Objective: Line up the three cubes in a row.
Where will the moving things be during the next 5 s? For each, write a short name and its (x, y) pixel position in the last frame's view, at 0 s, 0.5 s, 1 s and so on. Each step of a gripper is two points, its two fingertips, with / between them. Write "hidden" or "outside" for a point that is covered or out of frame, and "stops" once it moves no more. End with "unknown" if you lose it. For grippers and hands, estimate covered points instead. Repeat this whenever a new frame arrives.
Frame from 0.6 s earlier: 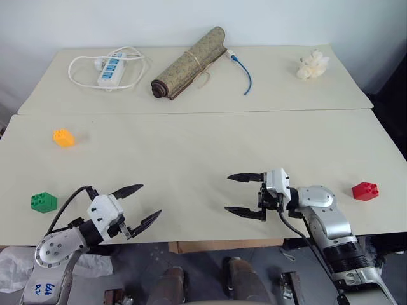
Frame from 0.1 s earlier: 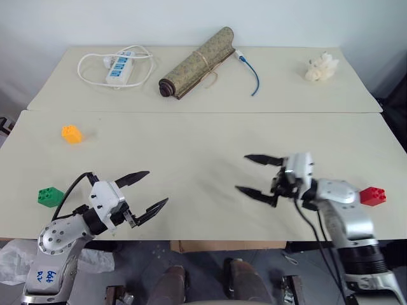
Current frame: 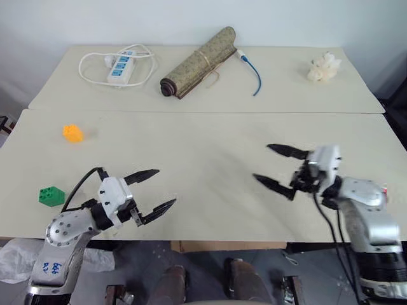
red toy block: (375, 196) (374, 197) (373, 198) (374, 197) (348, 188) (247, 163) (217, 178) (216, 180) stops
yellow toy block: (73, 133) (74, 135) (75, 136) (76, 136) (74, 136) (66, 138) stops
left gripper: (160, 170)/(177, 198) (180, 170)/(192, 200) (200, 170)/(207, 201) (198, 171)/(207, 202) (189, 168)/(200, 197) (161, 171)/(179, 195) (151, 175)/(172, 198) (115, 187)/(142, 200) (23, 233)/(61, 219) (7, 241)/(43, 221) (18, 213)/(49, 199)
right gripper: (266, 146)/(252, 174) (336, 152)/(324, 176) (406, 159)/(396, 178) (392, 181)/(362, 193) (355, 181)/(337, 186) (247, 155)/(236, 171) (211, 167)/(211, 185) (209, 157)/(211, 186) (226, 147)/(226, 179) (225, 153)/(225, 187) (222, 159)/(223, 195)

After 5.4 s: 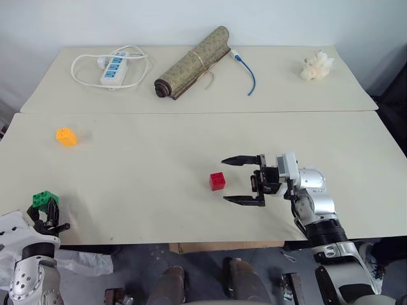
green toy block: (46, 201) (106, 164) (179, 186) (180, 184) stops
yellow toy block: (66, 137) (74, 133) (61, 140) (65, 138) (69, 137) (75, 133) (70, 135) (68, 135) (76, 142) (118, 165) (148, 179)
left gripper: (32, 205)/(52, 197) (95, 159)/(113, 167) (178, 177)/(181, 192) (126, 190)/(140, 197) (73, 204)/(99, 202) (25, 225)/(58, 213) (27, 169)/(62, 162) (45, 133)/(77, 130) (68, 138)/(88, 139) (115, 156)/(126, 167) (150, 170)/(153, 184)
right gripper: (221, 162)/(223, 198) (242, 156)/(242, 191) (262, 172)/(261, 207) (251, 165)/(250, 200) (241, 158)/(238, 192) (232, 152)/(228, 186) (229, 150)/(226, 185) (228, 148)/(224, 184) (233, 151)/(227, 186) (243, 160)/(237, 193) (257, 172)/(249, 205)

